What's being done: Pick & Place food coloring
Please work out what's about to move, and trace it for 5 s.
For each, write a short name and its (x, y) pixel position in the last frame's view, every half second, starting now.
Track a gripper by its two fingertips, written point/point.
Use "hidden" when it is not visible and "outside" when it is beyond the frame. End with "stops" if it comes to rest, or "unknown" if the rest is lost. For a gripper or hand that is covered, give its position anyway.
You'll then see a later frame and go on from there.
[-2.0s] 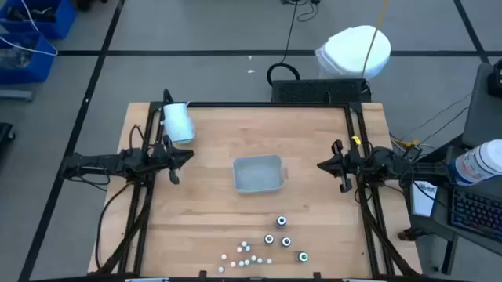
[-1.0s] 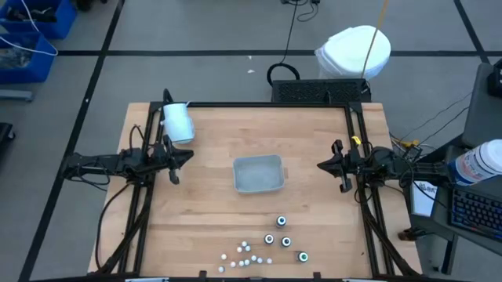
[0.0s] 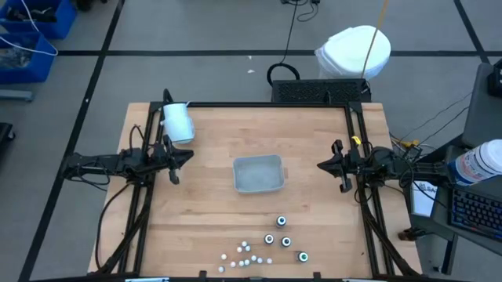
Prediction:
robot's right gripper: (316, 167)/(316, 167) (316, 167)/(316, 167) (316, 167)/(316, 167) (316, 167)/(316, 167) (316, 167)/(316, 167) (316, 167)/(316, 167) (316, 166)/(316, 166) (324, 160)/(324, 160) (315, 172)/(315, 172) (301, 199)/(301, 199) (301, 241)/(301, 241)

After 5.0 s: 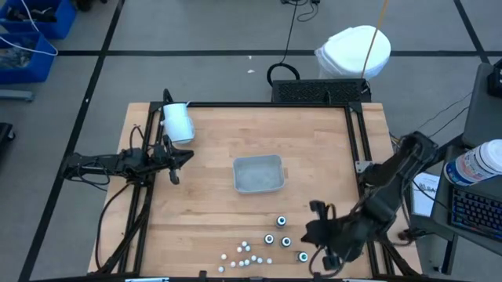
green food coloring bottle: (302, 257) (302, 257) (302, 257) (302, 257) (302, 257) (302, 257) (302, 257) (299, 246) (294, 229) (289, 211) (263, 186)
robot's right gripper: (301, 241)/(301, 241) (301, 251)/(301, 246) (301, 260)/(298, 245) (301, 263)/(298, 249) (303, 265)/(301, 251) (302, 266)/(300, 252) (302, 265)/(300, 252) (301, 262)/(300, 255) (303, 255)/(301, 247) (291, 216)/(290, 208) (260, 186)/(260, 179)

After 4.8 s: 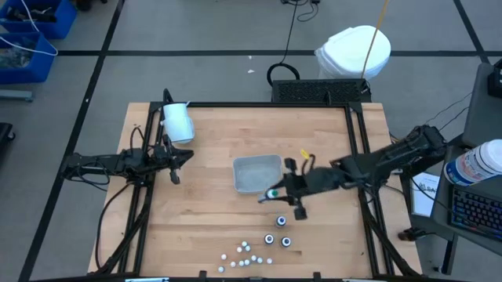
green food coloring bottle: (271, 193) (246, 171) (238, 163) hidden hidden hidden hidden hidden hidden hidden (240, 165)
robot's right gripper: (269, 196)/(268, 189) (243, 170)/(244, 164) (236, 161)/(237, 155) (239, 162)/(241, 157) (238, 166)/(239, 160) (238, 165)/(240, 160) (237, 167)/(238, 161) (238, 169)/(240, 161) (237, 168)/(240, 158) (237, 158)/(239, 146) (278, 161)/(279, 154)

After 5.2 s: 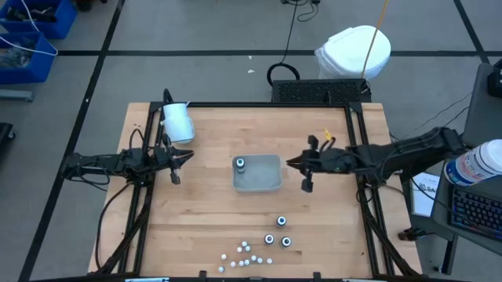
robot's left gripper: (195, 151)/(195, 154) (194, 150)/(195, 153) (193, 146)/(194, 148) (202, 161)/(202, 163) (244, 187)/(244, 190) (273, 220)/(273, 223) (271, 228)/(271, 244) (271, 229)/(272, 246) (272, 231)/(273, 249) (272, 231)/(272, 248) (272, 234)/(272, 241)
robot's right gripper: (287, 163)/(287, 162) (299, 166)/(299, 166) (306, 161)/(306, 161) (308, 161)/(308, 161) (307, 163)/(307, 163) (308, 168)/(308, 168) stops

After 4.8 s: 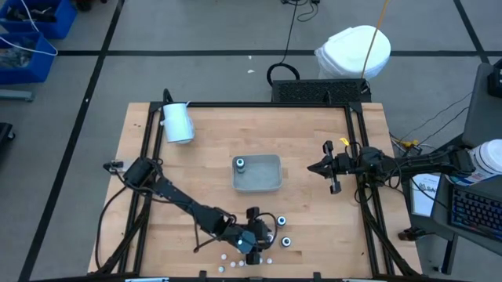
purple food coloring bottle: (268, 238) (266, 238) (250, 208) (242, 185) (244, 181) (240, 179) (240, 179) (241, 179) (242, 178) (242, 178) hidden
robot's left gripper: (272, 232)/(272, 242) (270, 234)/(270, 242) (242, 189)/(245, 197) (244, 178)/(249, 183) (245, 174)/(250, 179) (238, 171)/(243, 175) (239, 172)/(245, 176) (239, 171)/(245, 176) (239, 171)/(245, 176) (238, 173)/(244, 178) (237, 171)/(248, 181)

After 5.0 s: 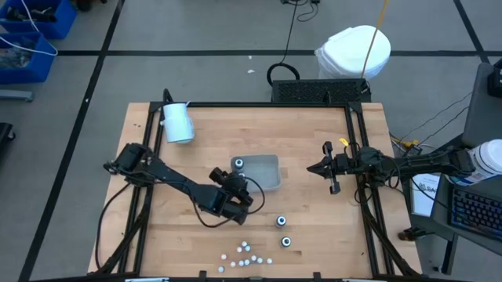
robot's left gripper: (237, 171)/(248, 181) (231, 170)/(239, 182) (217, 182)/(218, 182) (219, 180)/(219, 180) (223, 171)/(223, 171) (231, 164)/(231, 164) (227, 161)/(227, 161) (224, 180)/(224, 180) (202, 183)/(202, 184) stops
robot's right gripper: (307, 170)/(307, 170) (307, 171)/(307, 171) (306, 172)/(306, 172) (304, 169)/(304, 169) (302, 167)/(302, 167) (302, 167)/(302, 167) (302, 167)/(302, 167) (298, 176)/(298, 176) (298, 179)/(298, 179) (299, 186)/(299, 186) (292, 229)/(292, 229)

